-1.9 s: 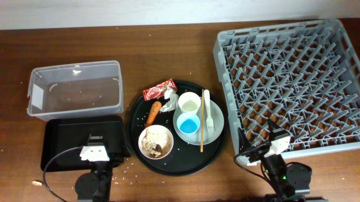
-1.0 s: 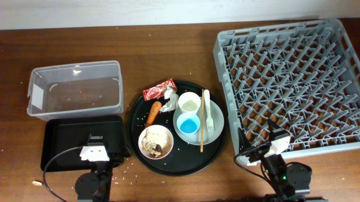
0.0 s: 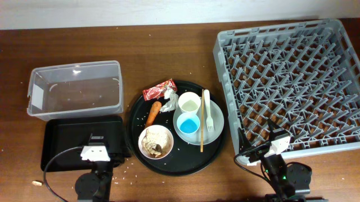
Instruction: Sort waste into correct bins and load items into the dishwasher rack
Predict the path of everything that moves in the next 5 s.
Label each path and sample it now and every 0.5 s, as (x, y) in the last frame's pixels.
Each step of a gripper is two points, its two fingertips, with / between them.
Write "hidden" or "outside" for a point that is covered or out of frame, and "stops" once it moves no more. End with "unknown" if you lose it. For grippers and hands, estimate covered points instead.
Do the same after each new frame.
blue cup: (188, 123) (188, 123) (188, 123) (189, 120) (191, 112) (196, 113) (265, 109) (307, 124) (305, 136) (305, 136) hidden
white cup: (190, 103) (190, 103) (190, 103) (190, 103) (190, 103) (190, 103) (190, 103) (190, 103) (190, 103) (187, 101) (199, 98)
robot's left gripper: (93, 129)/(124, 128) (104, 132)/(135, 140) (137, 110)/(156, 114) (178, 118)/(180, 118) (178, 107)/(178, 107) (192, 104)/(192, 104) (190, 87)/(194, 113) (187, 90)/(194, 112) (171, 98)/(189, 103) (178, 102)/(178, 102) (188, 100)/(188, 100)
robot's right gripper: (240, 128)/(267, 120) (238, 143)/(263, 133) (222, 115)/(249, 114) (243, 113)/(272, 118) (221, 119)/(239, 109) (208, 134)/(209, 112) (266, 100)/(277, 99) (307, 125)/(324, 138) (261, 102)/(284, 107) (262, 106)/(286, 110) (208, 134)/(211, 107)

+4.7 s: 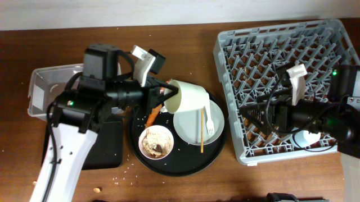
white cup: (186, 97) (208, 98) (250, 107) (321, 128) (335, 132) stops
white plastic fork: (208, 113) (208, 113) (208, 113) (208, 113) (208, 113) (211, 114) (220, 102) (234, 100) (236, 100) hidden hidden
wooden chopstick: (202, 121) (202, 121) (202, 121) (202, 121) (202, 121) (202, 121) (202, 121) (202, 121) (208, 113) hidden hidden
robot's left gripper: (178, 91)/(178, 91) (189, 103)/(189, 103) (185, 85)/(190, 110) (182, 86)/(190, 109) (141, 100)/(162, 103) (115, 114)/(148, 114) stops
robot's right gripper: (241, 110)/(256, 100) (202, 130)/(205, 111) (307, 98)/(323, 105) (337, 114)/(351, 132) (253, 96)/(272, 98) (207, 109)/(215, 109) (217, 97)/(218, 97) (222, 91)/(235, 88) (205, 121)/(205, 121) (234, 83)/(244, 81) (199, 134)/(211, 136)

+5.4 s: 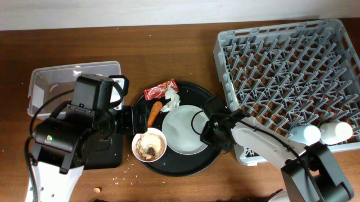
grey plate: (187, 130) (242, 84) (292, 94) (294, 91) (289, 80) (283, 69) (272, 69) hidden (271, 69) stops
crumpled white napkin: (170, 100) (170, 100) (170, 100) (170, 100) (170, 100) (170, 100) (170, 100) (170, 100) hidden (110, 97) (110, 97)
robot's left gripper: (115, 114)/(148, 114) (115, 114)/(148, 114) (115, 114)/(148, 114) (115, 114)/(148, 114) (115, 114)/(148, 114) (115, 114)/(148, 114) (115, 114)/(148, 114) (121, 109)/(150, 109) (174, 103)/(174, 103) (103, 79)/(126, 76) (172, 94)/(172, 94)
robot's right gripper: (209, 143)/(209, 143) (272, 66)/(272, 66) (323, 80)/(336, 89) (308, 93)/(314, 99) (320, 95)/(329, 102) (315, 55)/(315, 55) (297, 57)/(301, 56) (220, 94)/(240, 93) (251, 93)/(279, 103) stops

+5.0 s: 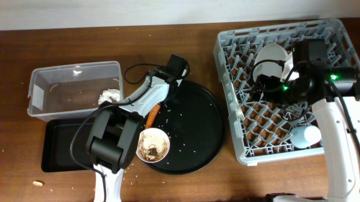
red wrapper: hidden hidden hidden (154, 95) (150, 95) hidden (143, 98) hidden (133, 97) (112, 84) (95, 90)
robot's left gripper: (172, 94)/(172, 94) (169, 86)/(182, 93) (170, 90)/(171, 90) (148, 92)/(156, 95) (160, 94)/(165, 97) (160, 85)/(166, 89) (158, 92)/(164, 95) (152, 95)/(152, 95) (132, 89)/(146, 93) (134, 88)/(134, 88) (129, 90)/(146, 91)

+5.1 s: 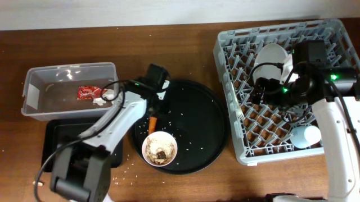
carrot: (153, 120) (142, 124) (94, 148) (83, 154) stops
pale pink bowl: (159, 149) (157, 148) (159, 150) (158, 149) (129, 142) (101, 133) (93, 127) (84, 128) (84, 129) (200, 62) (251, 73)
rice and food scraps: (159, 150) (157, 150) (159, 151) hidden (129, 145) (102, 144) (100, 146) (97, 144) (97, 144) (93, 144) (93, 144)
robot's left gripper: (152, 108)/(166, 111) (149, 107)/(155, 108) (77, 148)/(95, 133) (172, 149)/(179, 152) (159, 140)/(159, 140) (109, 132)/(109, 132) (94, 127)/(94, 127) (90, 128)/(90, 128) (89, 128)/(89, 128) (201, 67)/(201, 67) (257, 72)/(257, 72)

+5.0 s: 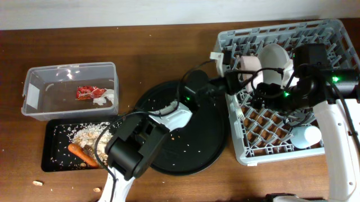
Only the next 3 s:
pale pink bowl: (251, 73) (249, 82) (242, 84) stops
robot's left gripper: (257, 72)/(257, 72) (257, 79)/(266, 82) (152, 96)/(180, 94) (53, 136)/(94, 126) (53, 136)/(94, 126) (51, 139)/(92, 128) (89, 131)/(118, 125)
robot's right gripper: (252, 103)/(281, 112) (252, 103)/(281, 112) (252, 103)/(282, 111) (267, 128)/(301, 130) (243, 125)/(265, 121) stops

